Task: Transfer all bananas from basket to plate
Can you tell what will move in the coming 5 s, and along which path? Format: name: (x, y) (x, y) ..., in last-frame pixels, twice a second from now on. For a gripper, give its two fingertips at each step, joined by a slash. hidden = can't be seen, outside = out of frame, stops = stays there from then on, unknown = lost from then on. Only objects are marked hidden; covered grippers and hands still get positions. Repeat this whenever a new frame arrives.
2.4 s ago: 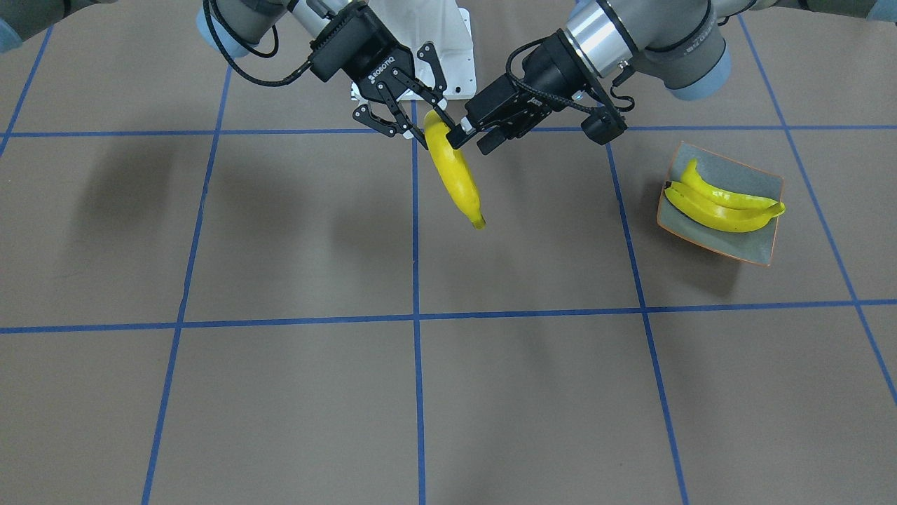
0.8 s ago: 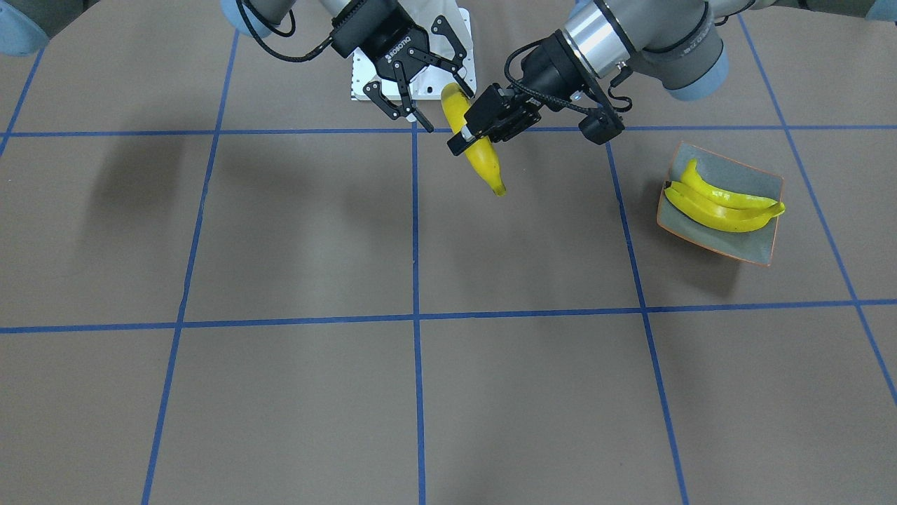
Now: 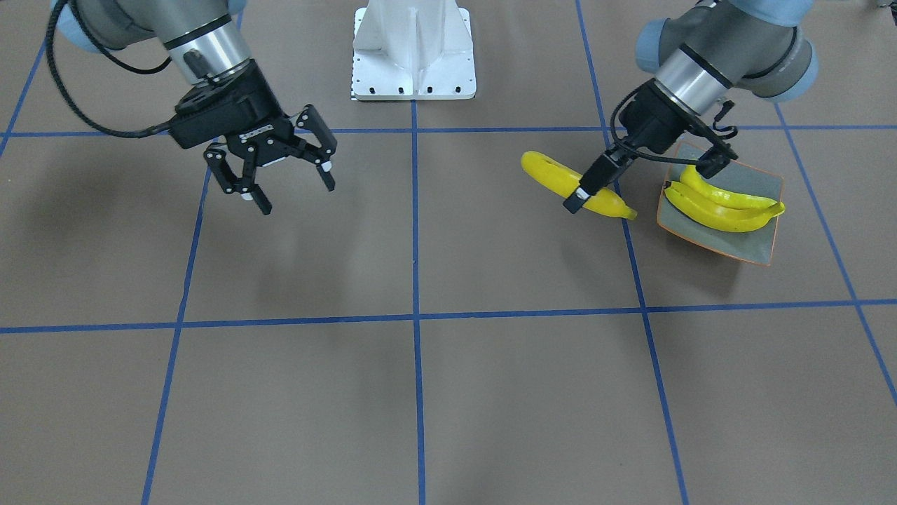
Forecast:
long yellow banana: (576, 188) (631, 193) (687, 198) (720, 204) (727, 212) (730, 213) stops
robot's left gripper: (579, 204)/(572, 209) (688, 215)/(687, 227) (719, 206)/(720, 219) (728, 213)/(729, 228) (734, 214)/(734, 236) (743, 204)/(744, 236) (745, 182)/(741, 204) (717, 172)/(704, 180) (680, 165)/(663, 164) stops
robot's right gripper: (328, 191)/(270, 213) (203, 218)/(139, 240) (115, 231)/(46, 256) (92, 233)/(20, 258) (83, 233)/(9, 259) (73, 235)/outside outside outside outside outside outside

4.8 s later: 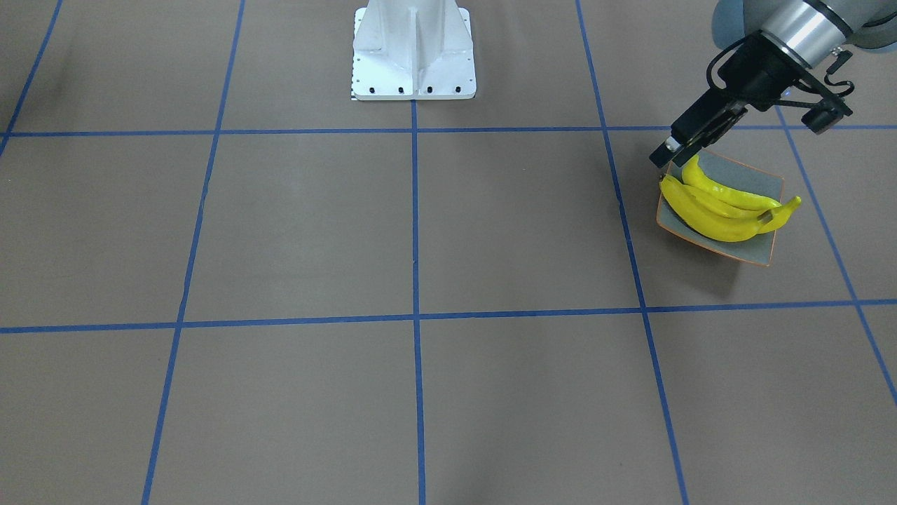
curved yellow banana: hidden hidden hidden hidden hidden hidden hidden hidden hidden (0, 285) (161, 261)
robot's left gripper: (675, 164)/(656, 163) (675, 164)/(657, 163) (675, 164)/(657, 163) (675, 164)/(657, 162) (675, 165)/(657, 163) (676, 166)/(658, 164) (678, 166)/(661, 165) (679, 166)/(661, 165) (657, 165)/(637, 163) (637, 163)/(615, 157) (617, 162)/(593, 152)
robot's right gripper: outside outside outside outside outside outside outside outside outside outside (213, 257)/(189, 271)

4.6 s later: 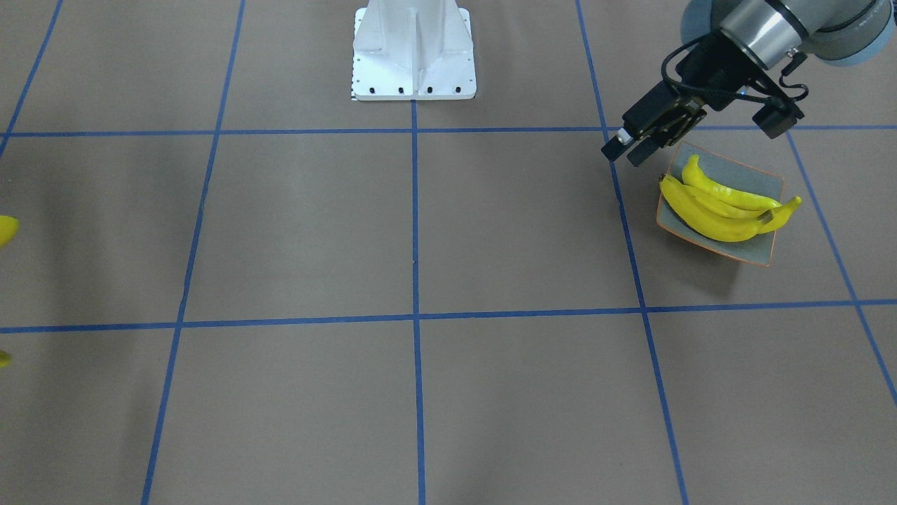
curved yellow banana: (0, 285) (225, 252) (404, 217) (482, 179) (504, 164) (506, 157) (505, 151) (524, 152) (602, 170) (680, 189) (725, 200)
robot's left gripper: (631, 162)/(608, 155) (613, 164)/(589, 154) (579, 162)/(556, 157) (545, 160)/(519, 155) (519, 160)/(491, 154) (510, 159)/(485, 154) (496, 158)/(484, 156) (524, 172)/(513, 172) (633, 207)/(626, 211) (694, 212)/(680, 213) (741, 216)/(721, 214)
robot's right gripper: outside (282, 241)/(259, 255) (423, 186)/(400, 202) (492, 151)/(468, 168) (509, 132)/(485, 150) (512, 128)/(488, 147) (516, 118)/(475, 149) (479, 121)/(422, 156) (337, 195)/(277, 218) (214, 230)/(150, 252) (154, 235)/(88, 258)

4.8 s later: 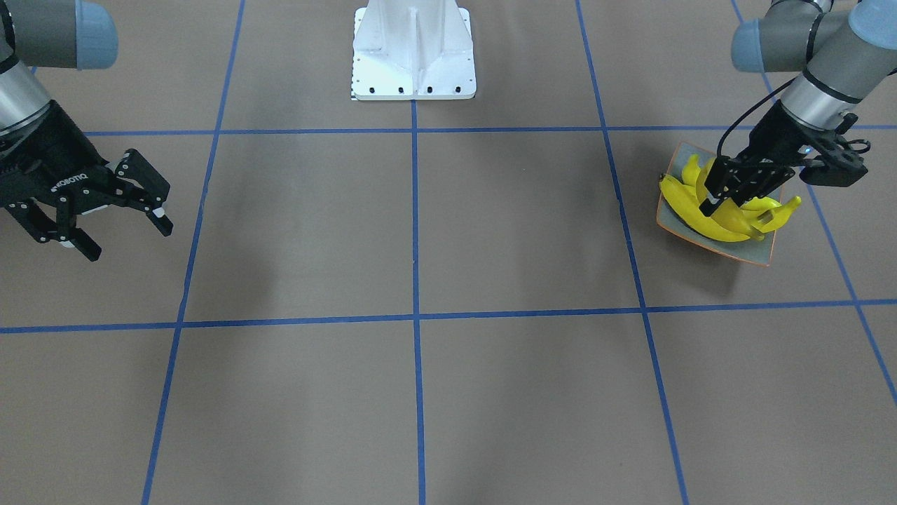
robot's left gripper: (723, 214)/(705, 213) (750, 220)/(729, 218) (749, 222)/(726, 220) (749, 220)/(722, 217) (776, 218)/(731, 211) outside/(860, 191) outside outside outside stops
robot's right gripper: (169, 233)/(104, 257) (148, 236)/(82, 258) (142, 237)/(76, 259) (141, 238)/(74, 259) (108, 250)/(40, 269) outside outside outside outside outside outside

